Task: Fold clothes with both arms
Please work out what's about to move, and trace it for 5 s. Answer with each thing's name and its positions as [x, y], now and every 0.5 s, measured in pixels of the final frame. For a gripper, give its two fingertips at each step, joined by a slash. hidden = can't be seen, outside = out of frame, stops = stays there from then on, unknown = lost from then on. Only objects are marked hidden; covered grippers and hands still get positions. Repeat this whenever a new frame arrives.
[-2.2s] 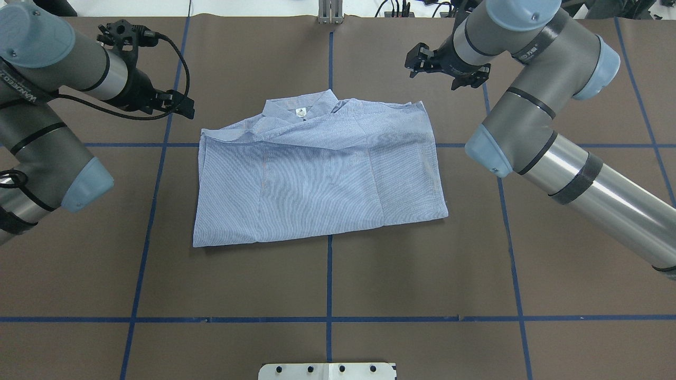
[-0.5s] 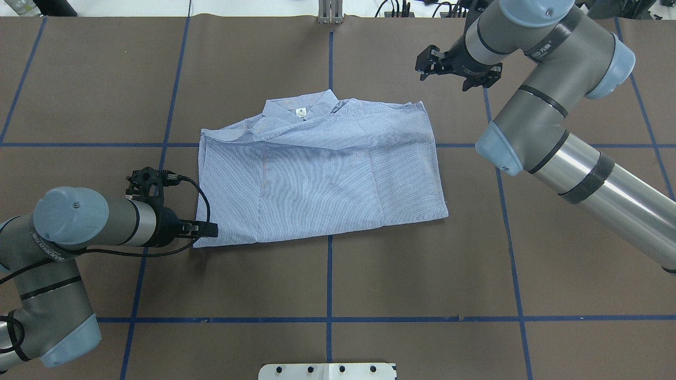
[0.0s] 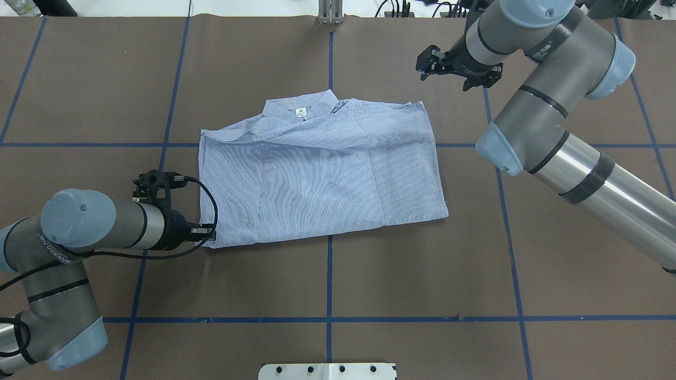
light blue striped shirt: [320, 174] [316, 174] [298, 168] [278, 157] [263, 145] stops
robot's left gripper: [205, 235]/[216, 235] [205, 238]/[206, 238] [164, 182]/[165, 182] [160, 91]/[161, 91] [178, 57]/[179, 57] [153, 49]/[177, 53] [134, 56]/[168, 62] [129, 60]/[163, 67] [129, 64]/[163, 70] stops
robot's right gripper: [423, 77]/[462, 87] [423, 78]/[462, 87] [422, 79]/[461, 88] [420, 79]/[459, 88] [419, 81]/[458, 90] [388, 91]/[427, 99] [346, 88]/[385, 99] [329, 84]/[369, 92] [315, 92]/[354, 85] [298, 101]/[331, 87] [296, 117]/[320, 98]

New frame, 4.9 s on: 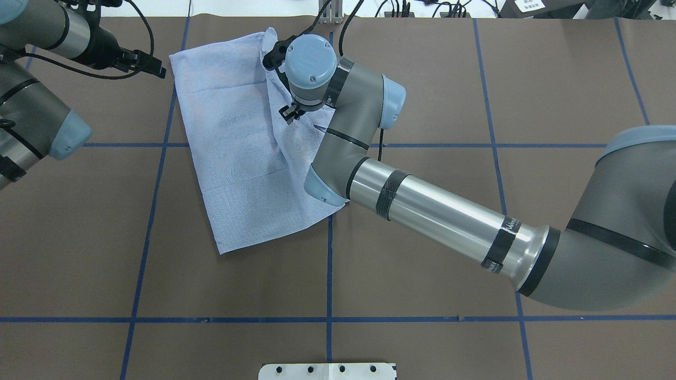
robot's right gripper: [296, 116]/[321, 97] [295, 119]/[312, 103] [301, 112]/[301, 111] [318, 101]/[318, 101] [339, 109]/[340, 109] [310, 124]/[341, 116] [317, 146]/[355, 155] [323, 168]/[350, 176] [332, 175]/[358, 182] [330, 183]/[356, 190] [335, 191]/[358, 197]

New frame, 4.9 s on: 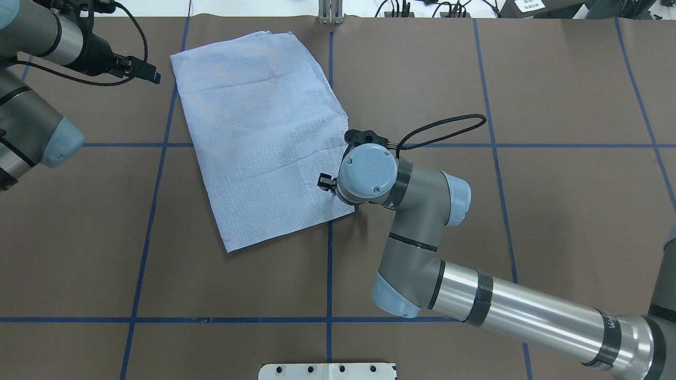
light blue striped shirt: [263, 140] [263, 140] [263, 140] [263, 140] [263, 141] [264, 143] [271, 151] [289, 171] [296, 180] stops
robot's left gripper: [125, 73]/[159, 80] [125, 73]/[159, 79] [125, 73]/[159, 79] [125, 73]/[159, 80] [125, 73]/[159, 80] [126, 73]/[159, 79] [131, 74]/[165, 78] [169, 120]/[202, 116] [215, 198]/[249, 187] [235, 256]/[269, 240] [237, 273]/[271, 257]
robot's right gripper: [335, 191]/[359, 197] [333, 196]/[353, 201] [336, 196]/[356, 201] [338, 198]/[353, 201] [342, 199]/[349, 201] [344, 200]/[346, 201] [350, 204]/[351, 204] [357, 242]/[358, 242] [368, 251]/[369, 251] [369, 247]/[370, 247] [363, 242]/[376, 247]

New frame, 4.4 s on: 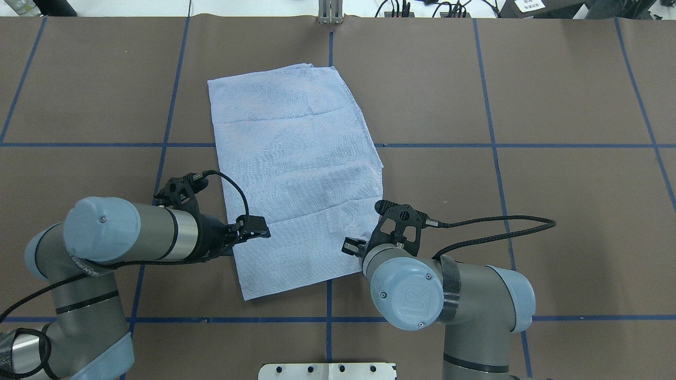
robot's left gripper: [233, 247]/[267, 231] [237, 270]/[271, 254] [240, 283]/[273, 267] [240, 287]/[271, 272] [246, 285]/[266, 276] [252, 283]/[263, 278] [260, 281]/[260, 281] stops
robot's right gripper: [370, 247]/[370, 247] [363, 243]/[376, 247] [362, 241]/[375, 246] [362, 241]/[375, 245] [362, 241]/[375, 245] [364, 242]/[377, 246] [361, 229]/[386, 235] [351, 223]/[386, 232] [354, 227]/[384, 235] [355, 233]/[383, 243] [355, 238]/[381, 248]

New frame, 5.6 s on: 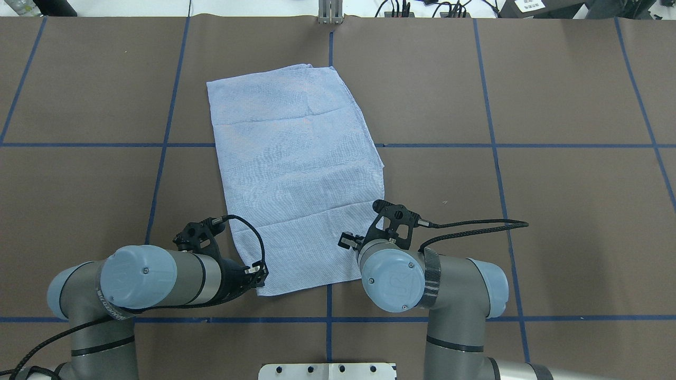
light blue striped shirt: [296, 180] [296, 180] [296, 180] [297, 180] [304, 197] [313, 222] [309, 208] [309, 183] [306, 174] [303, 165] [302, 163]
robot's left gripper: [261, 281]/[261, 281] [260, 281]/[261, 281] [262, 281]/[262, 281] [264, 280]/[265, 280] [273, 282]/[273, 282] [266, 295]/[267, 295] [257, 259]/[258, 259] [244, 164]/[244, 164] [236, 116]/[236, 116] [234, 110]/[237, 110] [197, 107]/[231, 107]
robot's right gripper: [357, 240]/[380, 249] [364, 243]/[371, 246] [366, 244]/[366, 245] [364, 237]/[365, 237] [381, 257]/[382, 257] [394, 288]/[395, 288] [370, 241]/[371, 241] [354, 166]/[355, 166] [334, 112]/[335, 112] [336, 101]/[342, 102] [315, 93]/[343, 100]

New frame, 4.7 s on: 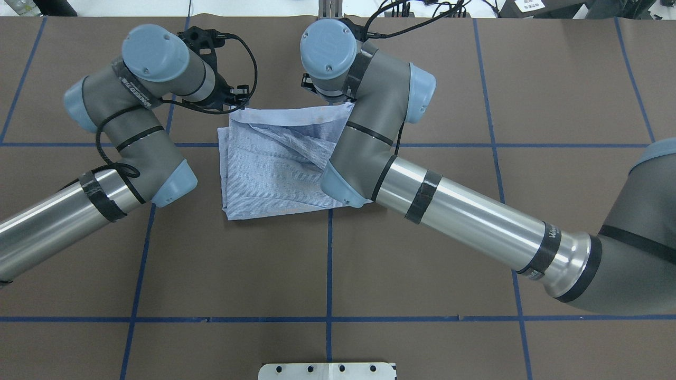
robot's left gripper: [224, 108]/[241, 107] [189, 108]/[225, 109] [184, 108]/[221, 110] [184, 109]/[220, 110] [184, 109]/[221, 110] [184, 108]/[221, 109] [184, 108]/[221, 108] [183, 109]/[220, 109] [171, 114]/[208, 116] [81, 79]/[123, 95] outside
robot's right gripper: [331, 97]/[342, 100] [305, 100]/[344, 109] [304, 154]/[342, 158] [320, 171]/[352, 159] [333, 165]/[343, 160] [345, 140]/[345, 140] [340, 114]/[340, 114] [330, 92]/[347, 84] [351, 75]/[388, 63] [460, 81]/[500, 65] [623, 114]/[662, 94]

